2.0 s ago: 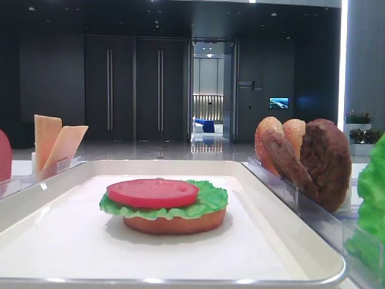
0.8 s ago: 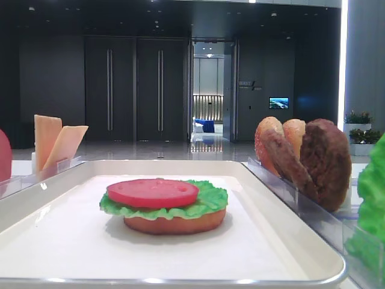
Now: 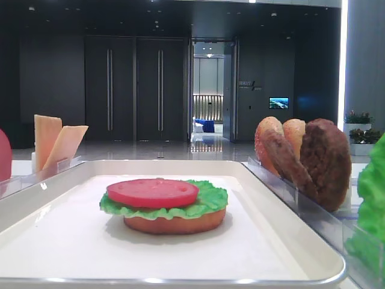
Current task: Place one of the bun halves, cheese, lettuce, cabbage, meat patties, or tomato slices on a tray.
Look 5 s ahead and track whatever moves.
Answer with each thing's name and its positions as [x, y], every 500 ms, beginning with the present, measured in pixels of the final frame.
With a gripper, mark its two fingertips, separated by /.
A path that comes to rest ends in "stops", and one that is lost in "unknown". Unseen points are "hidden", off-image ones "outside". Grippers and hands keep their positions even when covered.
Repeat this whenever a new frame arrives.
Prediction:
brown meat patty: [291, 167] [291, 167] [291, 167] [291, 167] [291, 167] [291, 167] [292, 167] [295, 166] [281, 114] [215, 73] [136, 53]
robot's right gripper: outside outside [266, 59]/[314, 61] [219, 77]/[269, 81] [198, 140]/[250, 139] [214, 144]/[265, 141] [209, 164]/[258, 161] [241, 177]/[256, 174] [232, 108]/[245, 108] [190, 78]/[204, 81] [85, 24]/[99, 35]

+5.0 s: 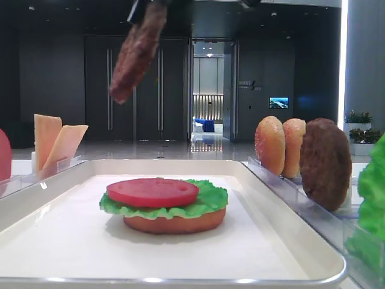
brown meat patty: [137, 52] [132, 76] [133, 112] [134, 142] [135, 144] [164, 179] stops
robot's right gripper: [88, 26]/[103, 37] [86, 46]/[100, 56] [85, 94]/[100, 104] [83, 119]/[98, 127] [92, 122]/[106, 131] [112, 116]/[169, 148] [130, 41]/[185, 78] [231, 57]/[283, 70] [384, 75]/outside outside outside

